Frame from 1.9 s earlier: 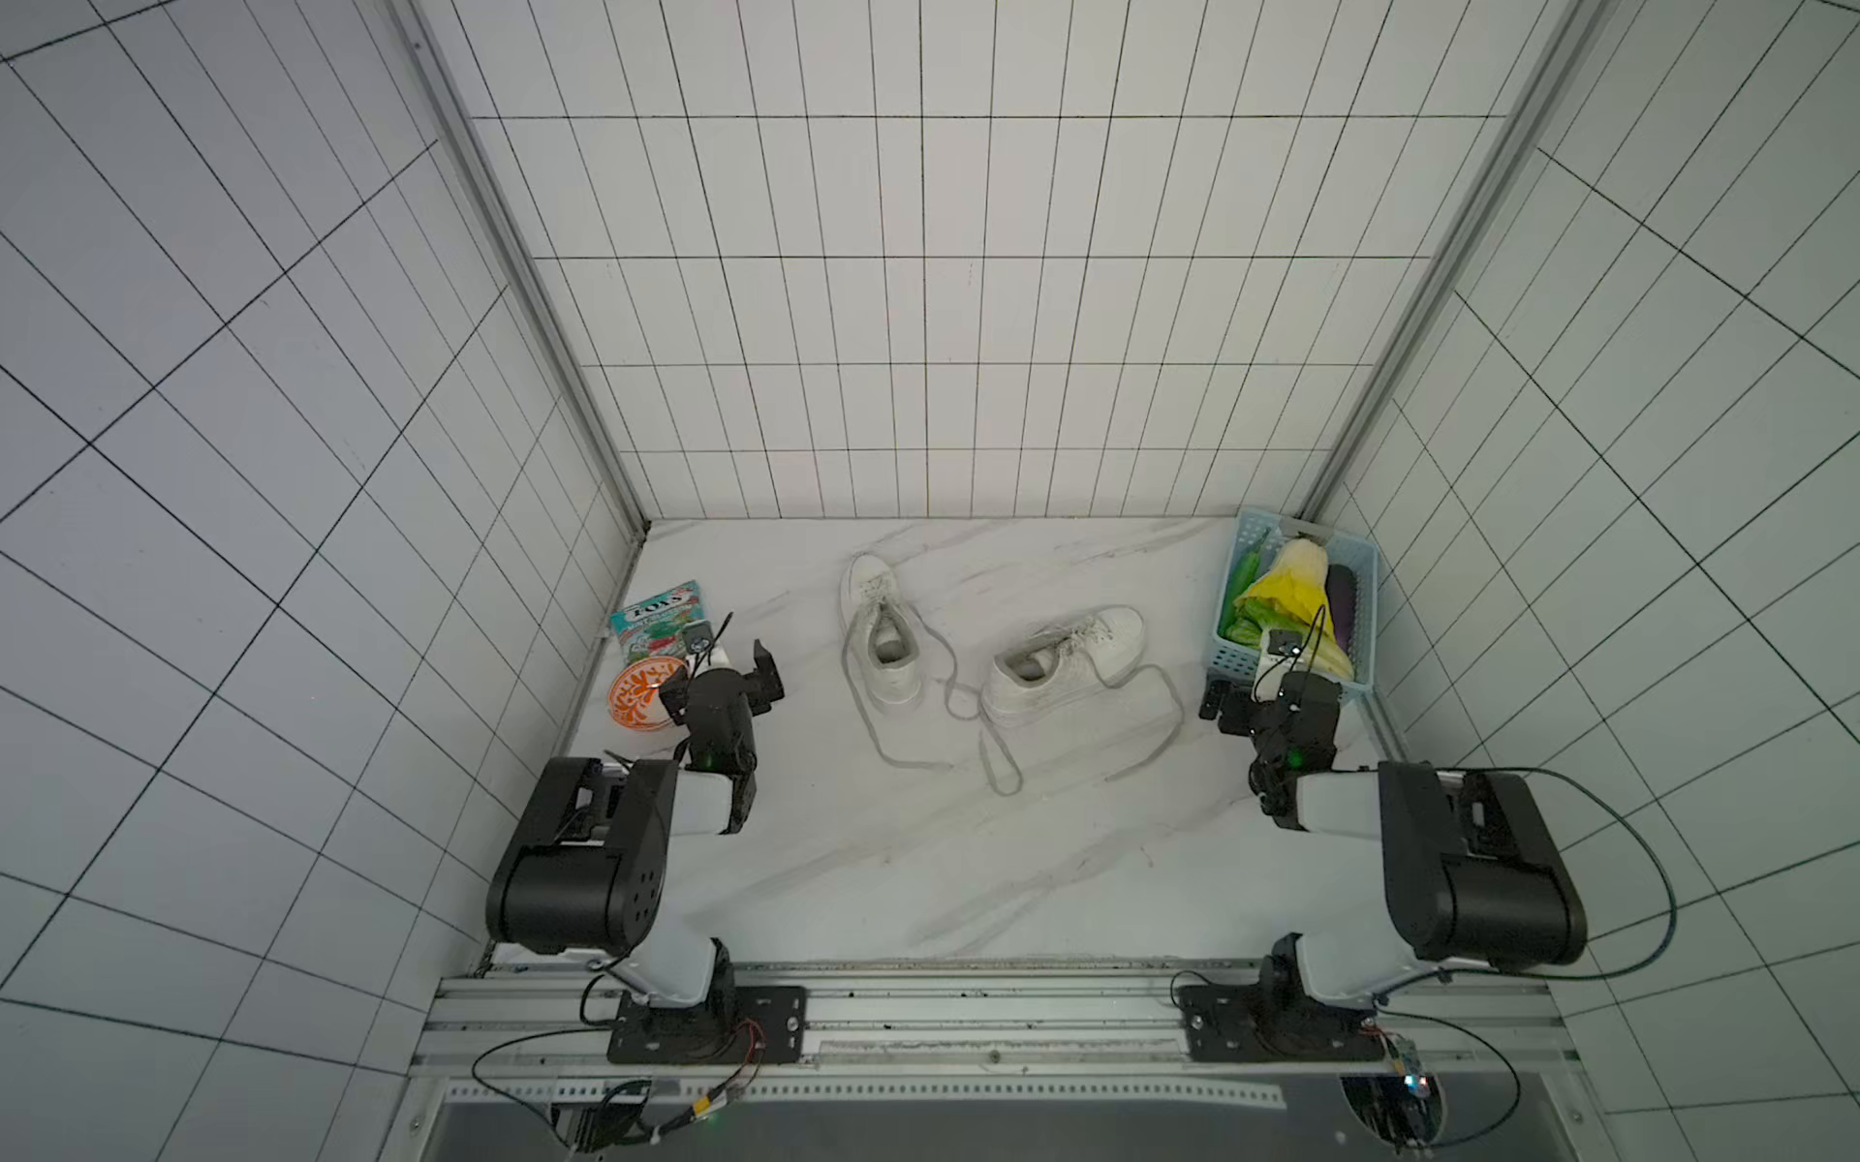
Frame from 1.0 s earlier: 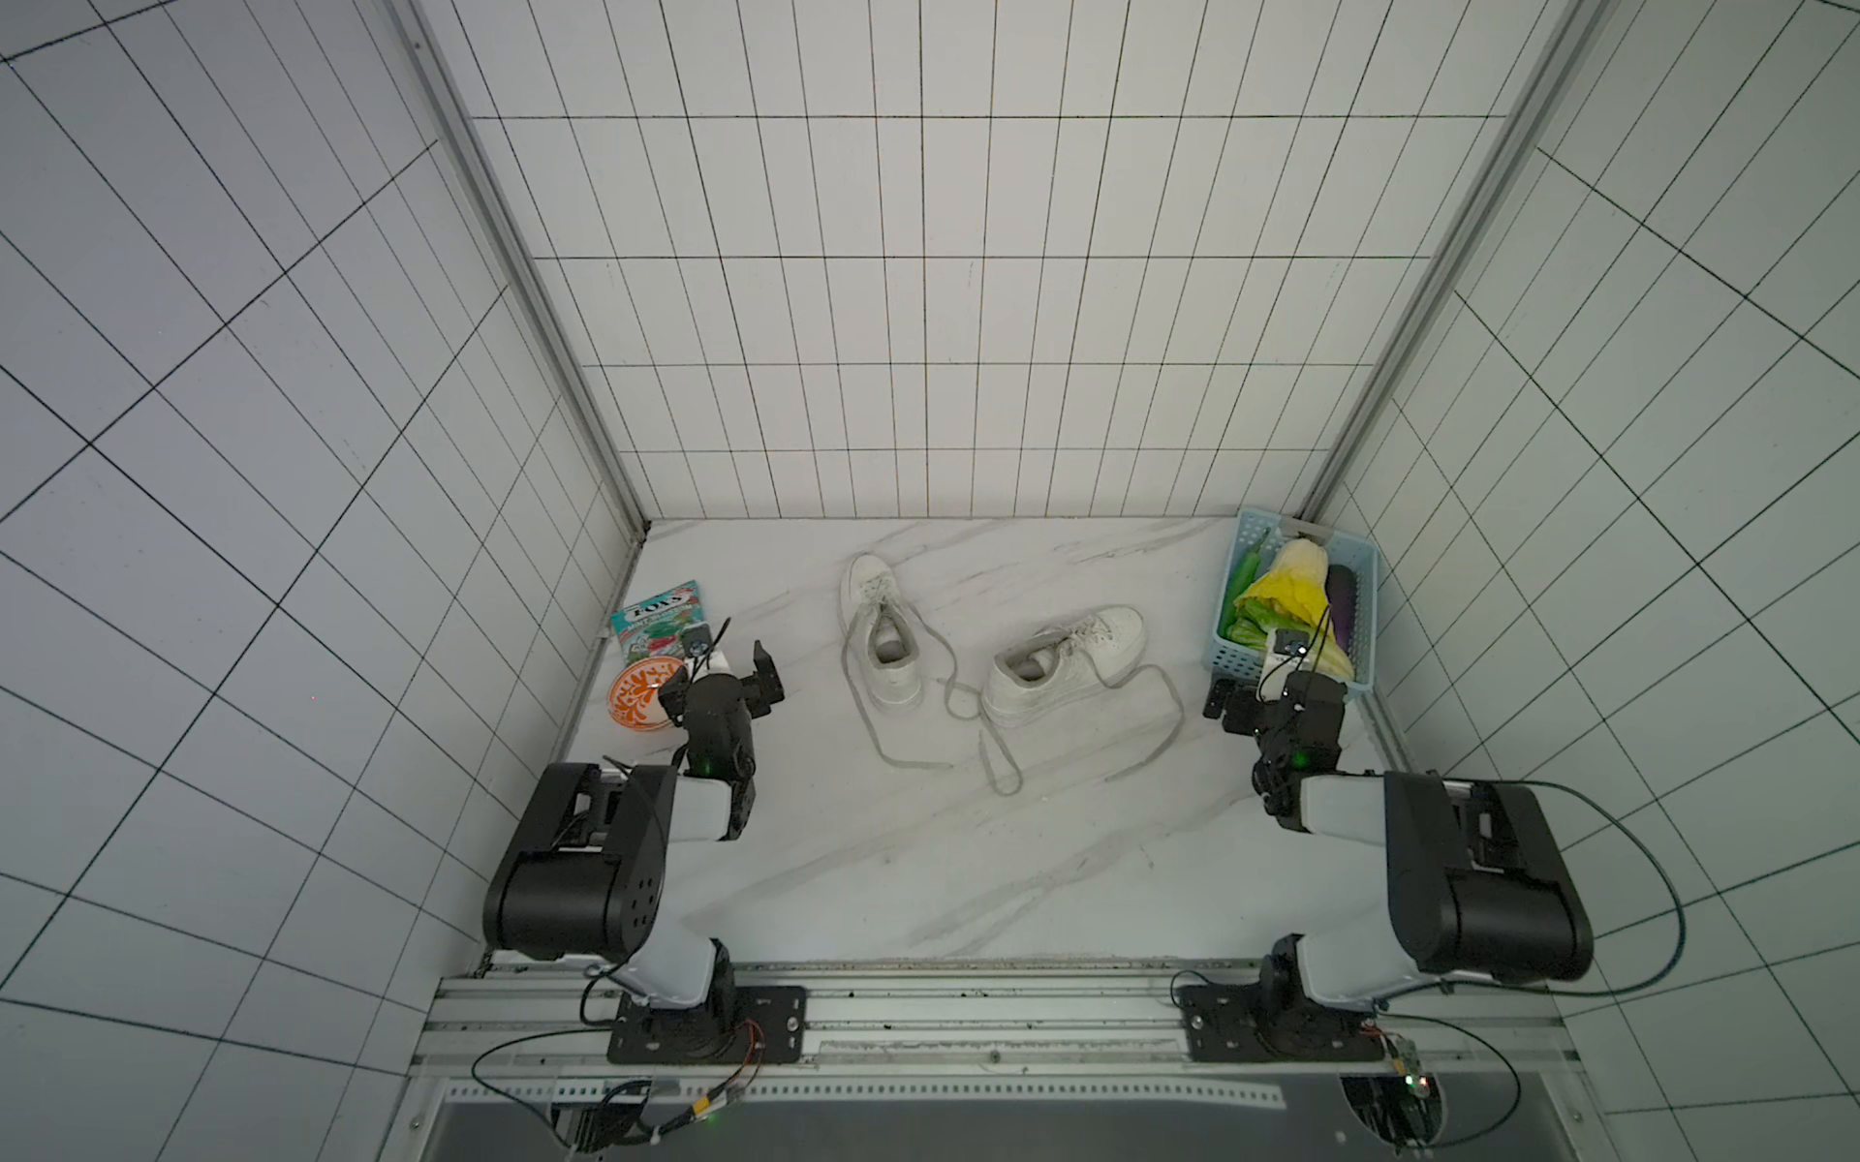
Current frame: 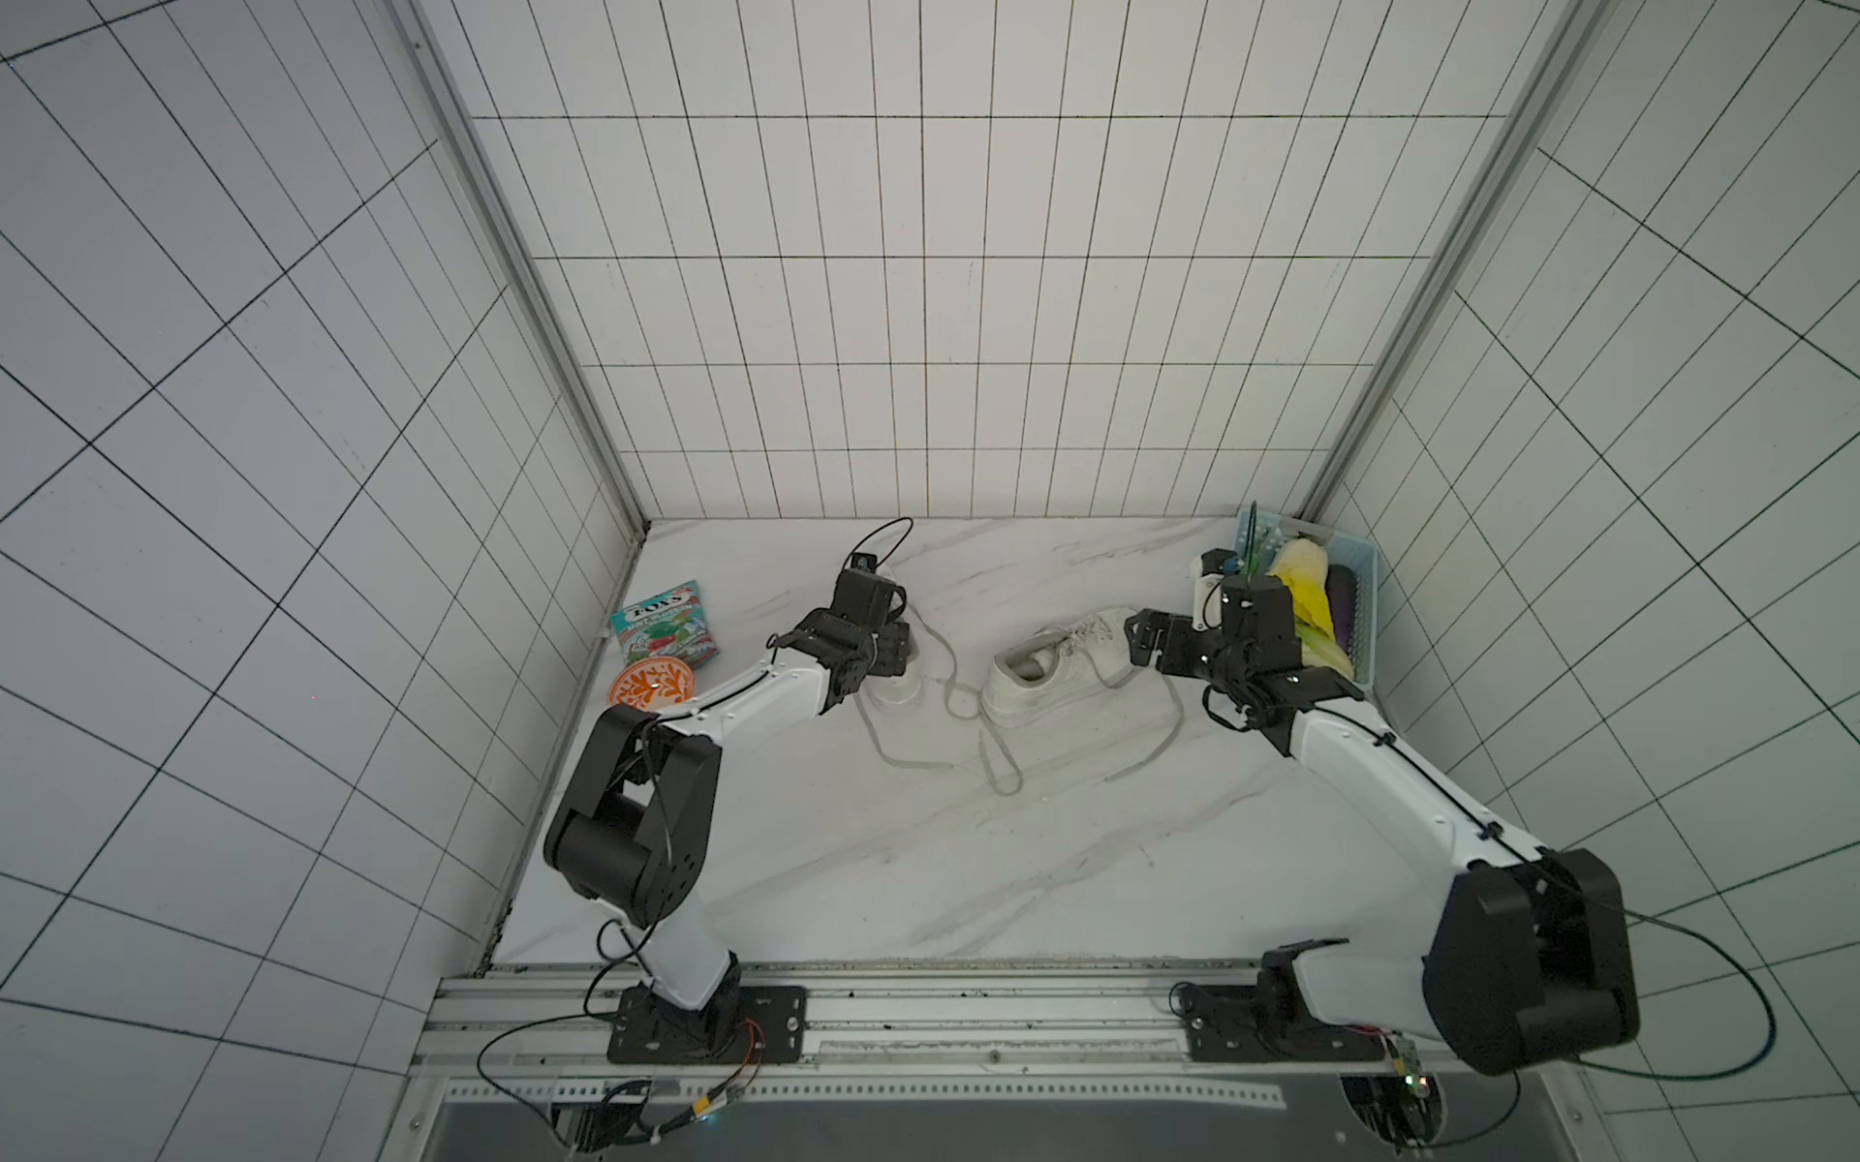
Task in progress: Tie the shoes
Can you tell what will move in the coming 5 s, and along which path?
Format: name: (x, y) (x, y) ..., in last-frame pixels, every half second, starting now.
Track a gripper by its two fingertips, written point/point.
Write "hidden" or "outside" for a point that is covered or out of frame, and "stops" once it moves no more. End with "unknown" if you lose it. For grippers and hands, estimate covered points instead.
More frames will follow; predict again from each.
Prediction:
white sneaker: (883, 630) (854, 635) (817, 641) (795, 647) stops
white sneaker: (1067, 657) (1067, 657) (1067, 657) (1071, 657) (1065, 694) (1070, 734) (1072, 749) stops
robot's left gripper: (834, 633)/(892, 639) (832, 635)/(860, 635) (787, 650)/(793, 650) (749, 651)/(785, 648) (783, 612)/(837, 610) (901, 707)/(952, 718) (945, 737)/(992, 750) (970, 748)/(996, 757) (968, 742)/(969, 743) (979, 687)/(985, 689) (946, 728)/(986, 735)
robot's right gripper: (1126, 624)/(1191, 633) (1085, 636)/(1150, 634) (1038, 652)/(1101, 640) (1054, 654)/(1086, 649) (1082, 661)/(1087, 659) (1089, 729)/(1095, 727) (1087, 722)/(1135, 713) (1132, 701)/(1187, 699) (1140, 700)/(1191, 703) (1080, 697)/(1116, 693) (1114, 700)/(1177, 698)

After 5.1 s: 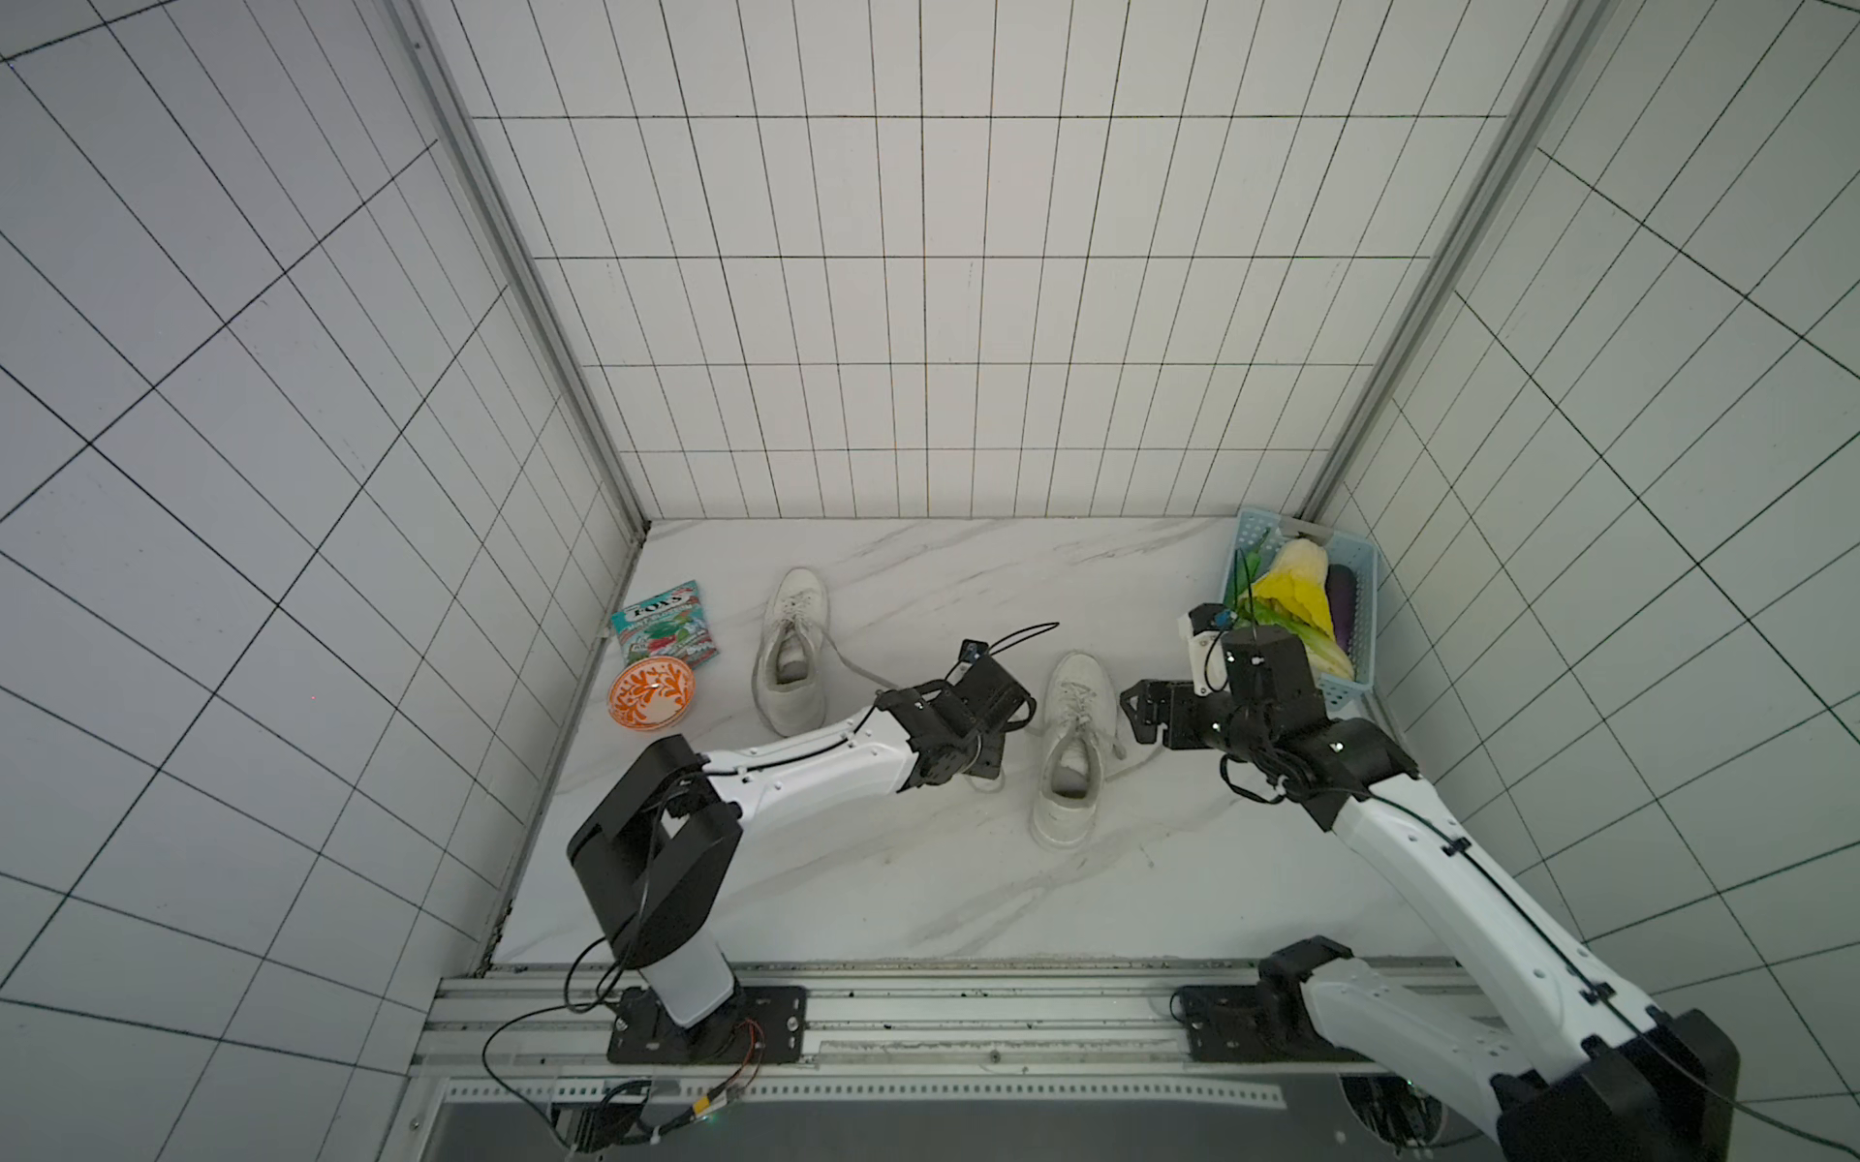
robot's left gripper: (950, 735)/(989, 743) (947, 744)/(985, 749) (954, 753)/(971, 755) (963, 734)/(965, 734) (1001, 705)/(1003, 705) (1034, 695)/(1036, 696) (1031, 691)/(1043, 698) (980, 673)/(1008, 686) (987, 764)/(1018, 785) (998, 777)/(1024, 804) (1016, 780)/(1017, 782)
robot's right gripper: (1122, 700)/(1187, 699) (1134, 699)/(1203, 698) (1141, 696)/(1211, 695) (1139, 695)/(1208, 695) (1088, 674)/(1130, 672) (1033, 681)/(1064, 688) (1042, 682)/(1043, 682) (1066, 663)/(1074, 664) (1119, 676)/(1162, 676) (1134, 679)/(1182, 681) (1138, 678)/(1185, 681)

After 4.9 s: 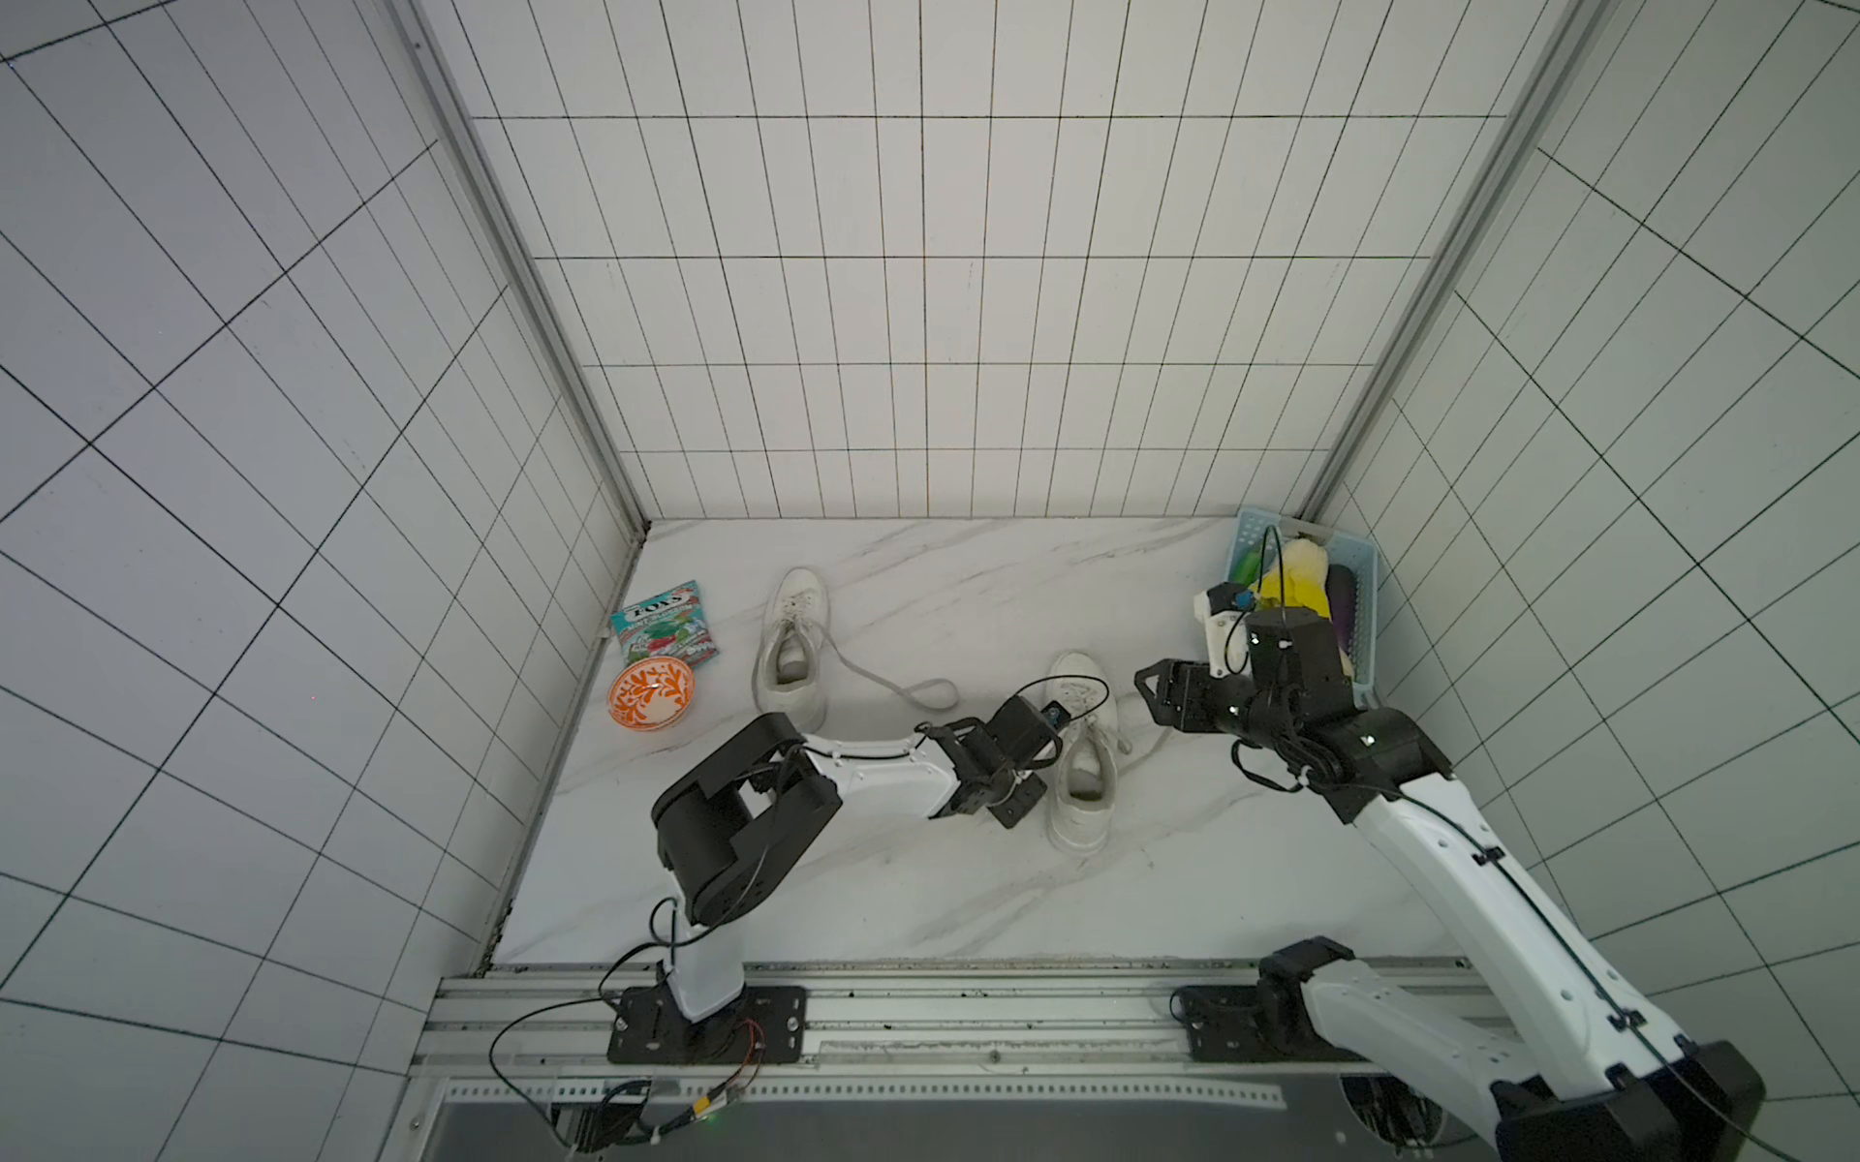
robot's left gripper: (1018, 781)/(1020, 784) (993, 725)/(995, 726) (1008, 714)/(1010, 716) (1013, 718)/(1014, 719) (1013, 722)/(1014, 724) (998, 710)/(1019, 729) (1010, 711)/(1042, 749) (1061, 713)/(1080, 742) (1076, 725)/(1077, 726) (1051, 696)/(1052, 697) (1059, 697)/(1060, 697)
robot's right gripper: (1137, 678)/(1185, 681) (1111, 674)/(1152, 681) (1038, 677)/(1060, 718) (1005, 686)/(1023, 738) (989, 688)/(1000, 733) (1007, 673)/(1008, 675) (1039, 641)/(1039, 642) (1057, 636)/(1058, 637) (1080, 625)/(1080, 626) (1088, 643)/(1096, 646) (1158, 633)/(1207, 646)

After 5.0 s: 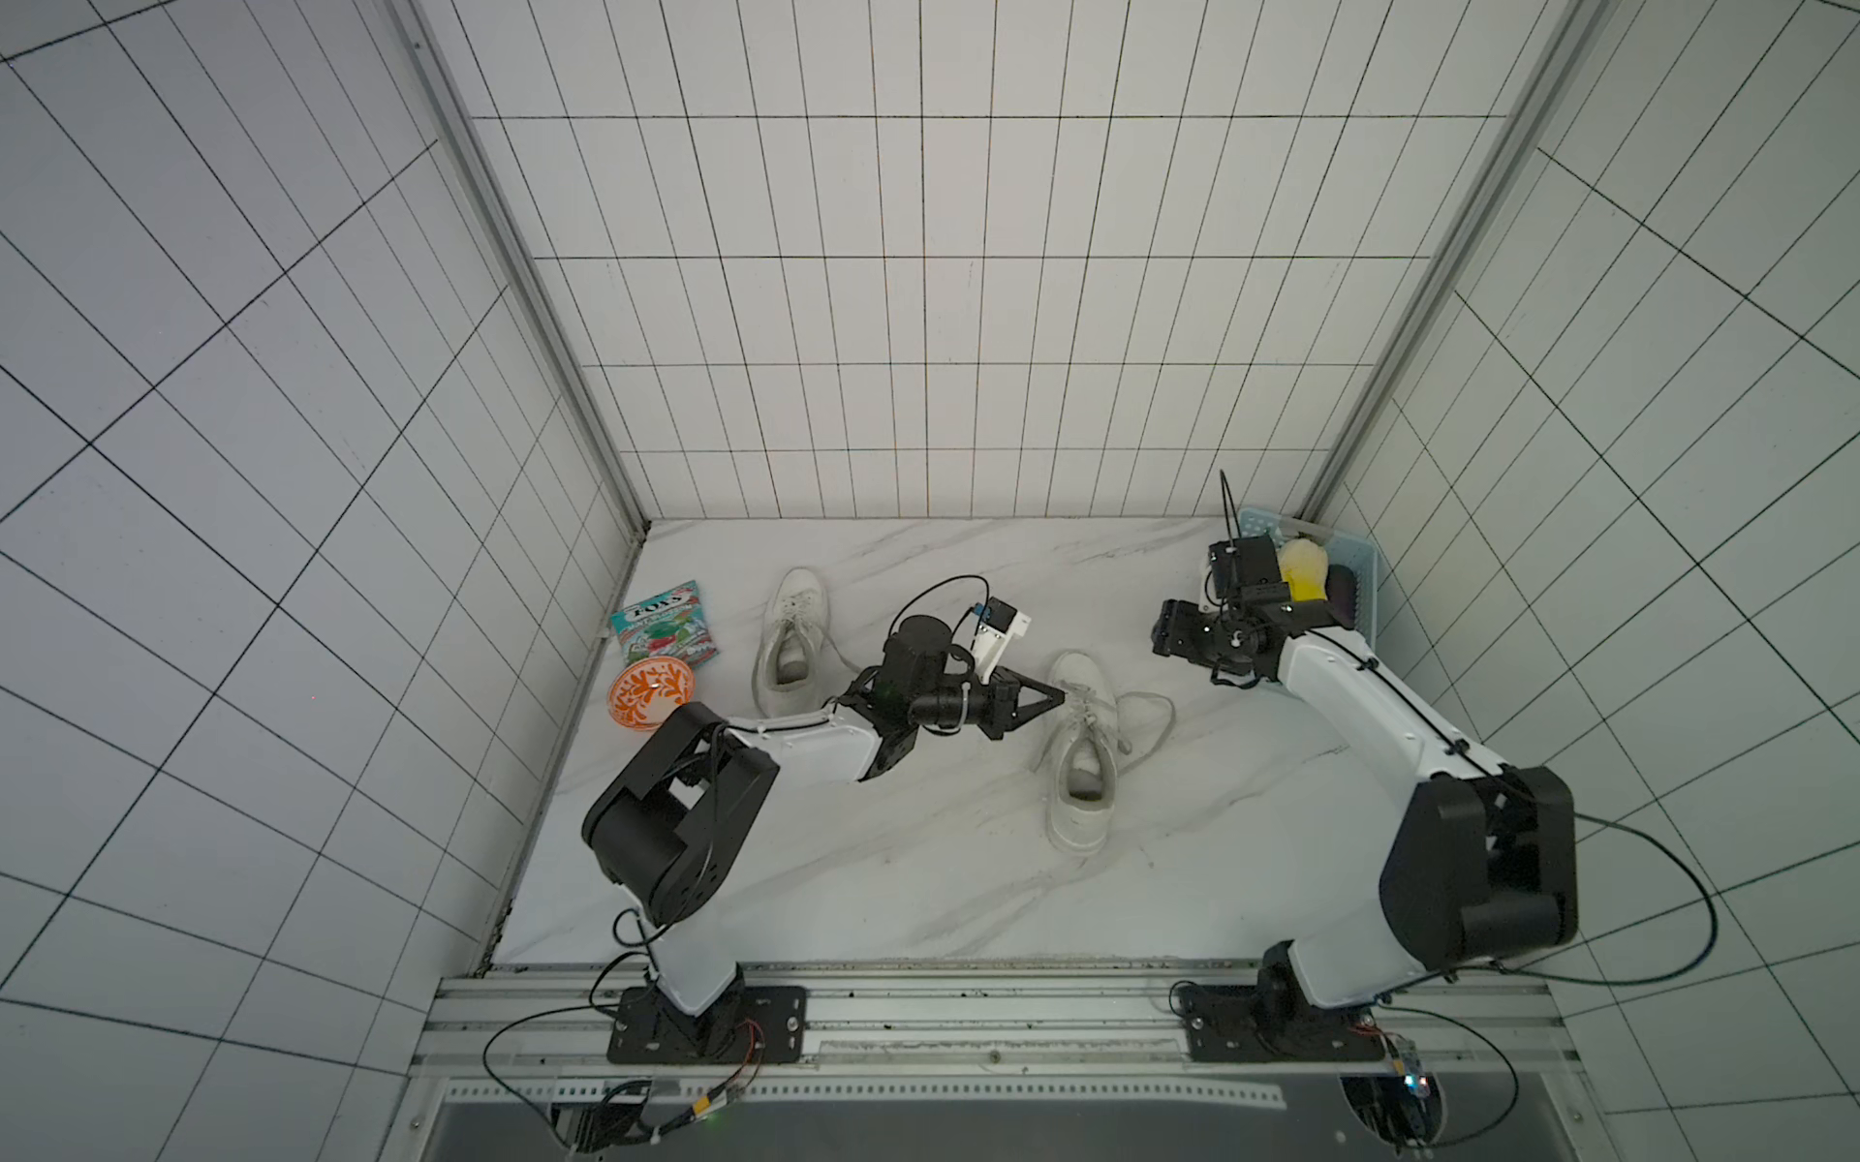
robot's left gripper: (1060, 697)/(1061, 698) (1059, 690)/(1065, 694) (1061, 689)/(1068, 693) (1061, 689)/(1068, 694) (1062, 692)/(1070, 699) (1065, 692)/(1075, 700) (1072, 695)/(1083, 706) (1078, 690)/(1090, 702) (1088, 685)/(1100, 699) stops
robot's right gripper: (1153, 634)/(1201, 647) (1170, 725)/(1213, 739) (1150, 735)/(1187, 746) (1176, 724)/(1178, 724) (1170, 664)/(1172, 664) (1131, 631)/(1132, 632) (1103, 625)/(1104, 626) (1084, 617)/(1085, 617) (1070, 618)/(1071, 618) (1067, 618)/(1068, 618) (1126, 589)/(1127, 590)

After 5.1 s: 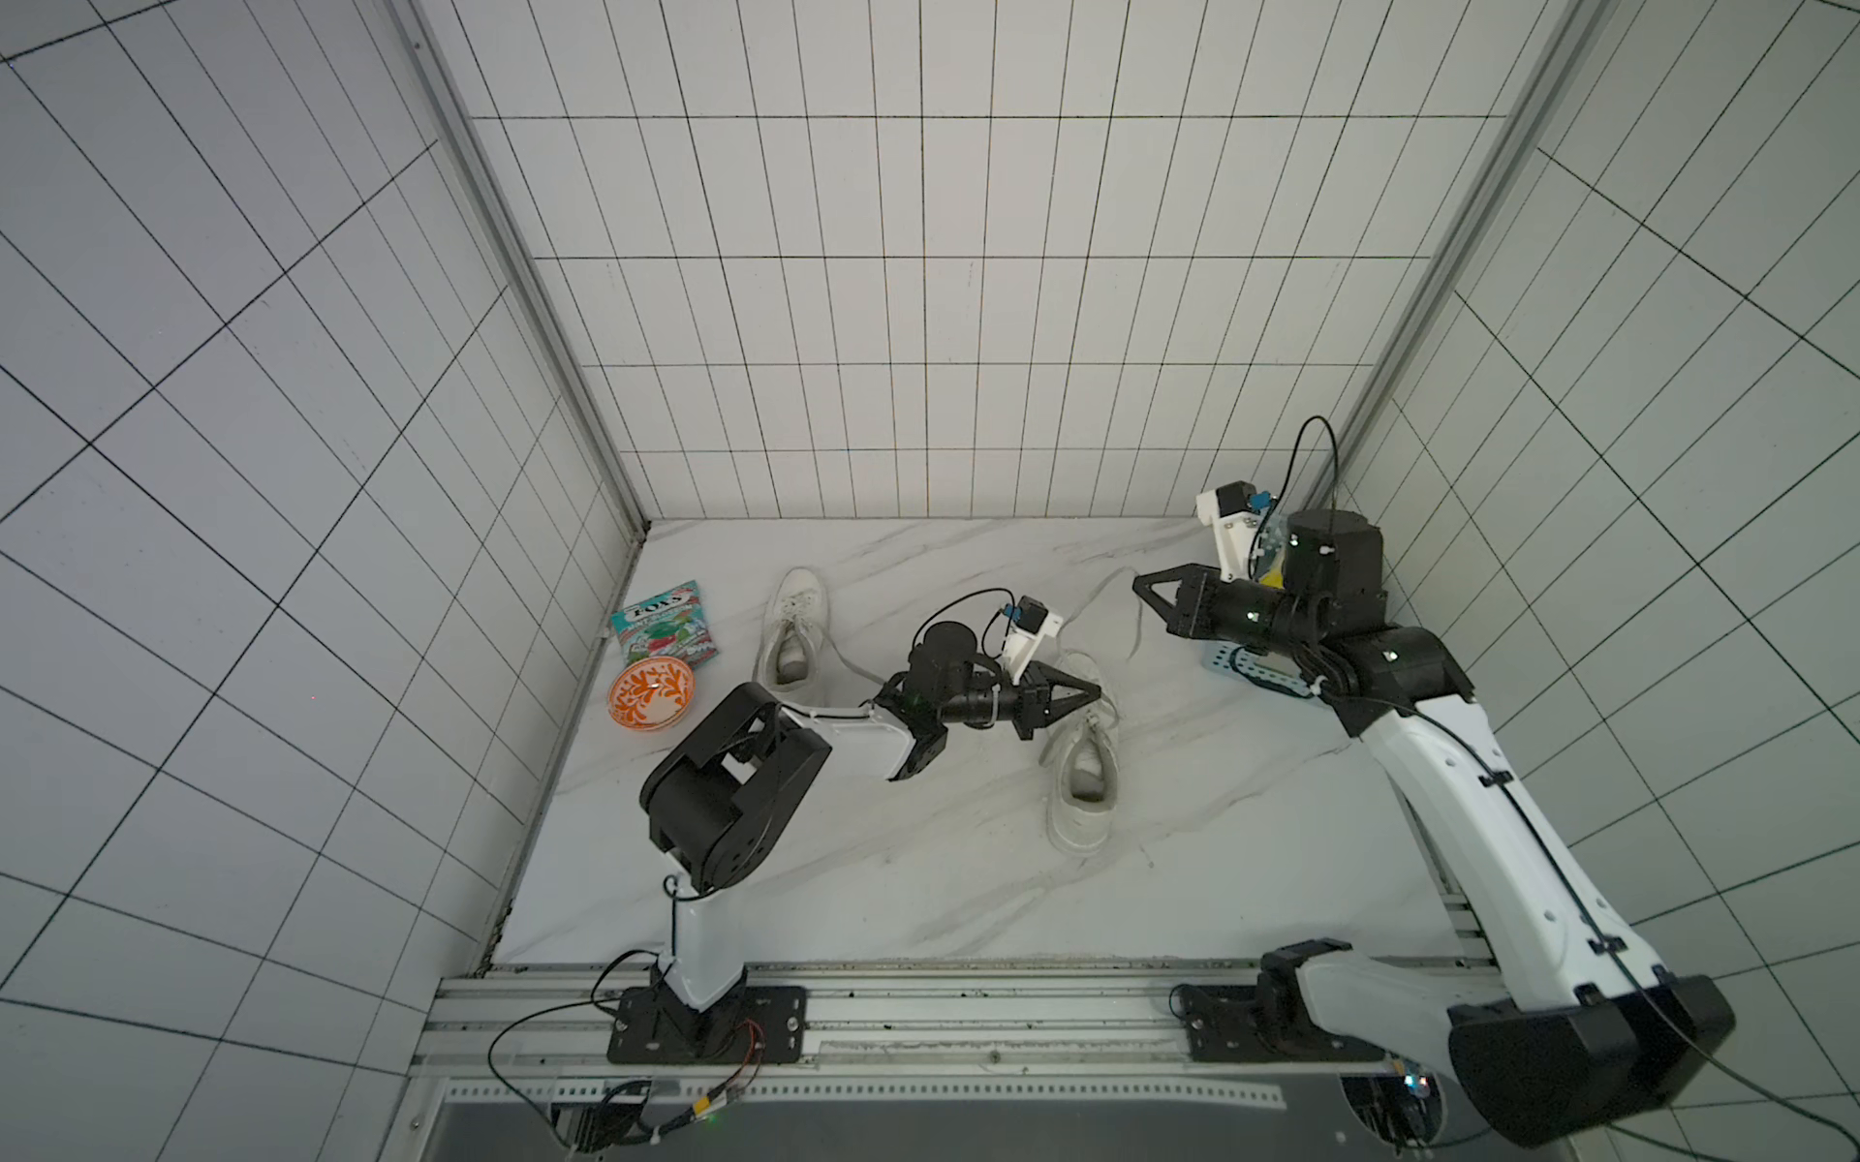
robot's right gripper: (1134, 584)/(1136, 584) (1094, 636)/(1111, 638) (1147, 638)/(1185, 641) (1086, 702)/(1115, 691) (1075, 702)/(1095, 694) (1085, 686)/(1087, 685) (1124, 656)/(1125, 656) (1103, 664)/(1105, 664) (1079, 667)/(1081, 666) (1085, 674)/(1086, 673) (1090, 698)/(1092, 696)

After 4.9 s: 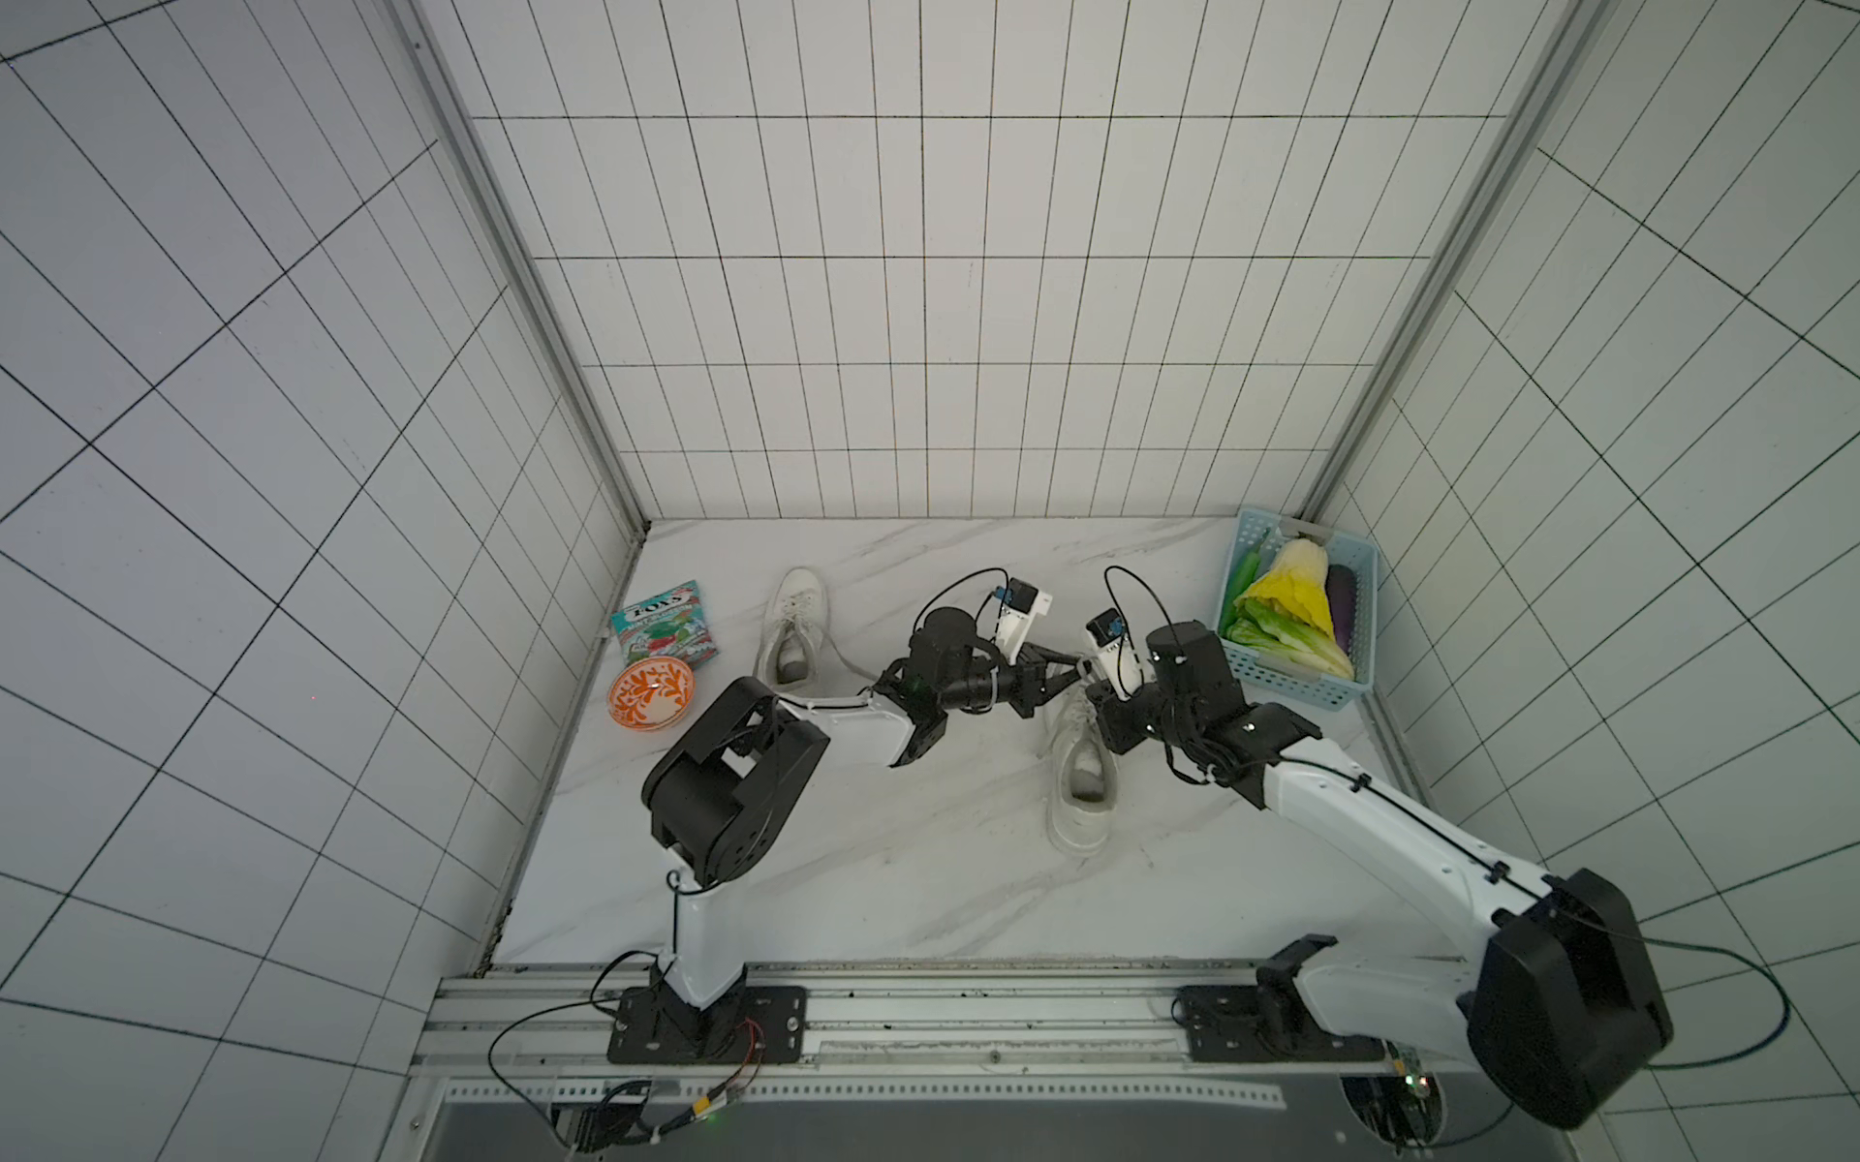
robot's right gripper: (1087, 693)/(1089, 692) (1085, 717)/(1115, 700) (1152, 658)/(1200, 670) (1152, 693)/(1165, 741) (1119, 697)/(1132, 739) (1105, 718)/(1114, 741) (1138, 693)/(1139, 695) (1143, 696)/(1144, 698) (1154, 721)/(1155, 723) (1169, 733)/(1169, 735) (1241, 690)/(1242, 691)

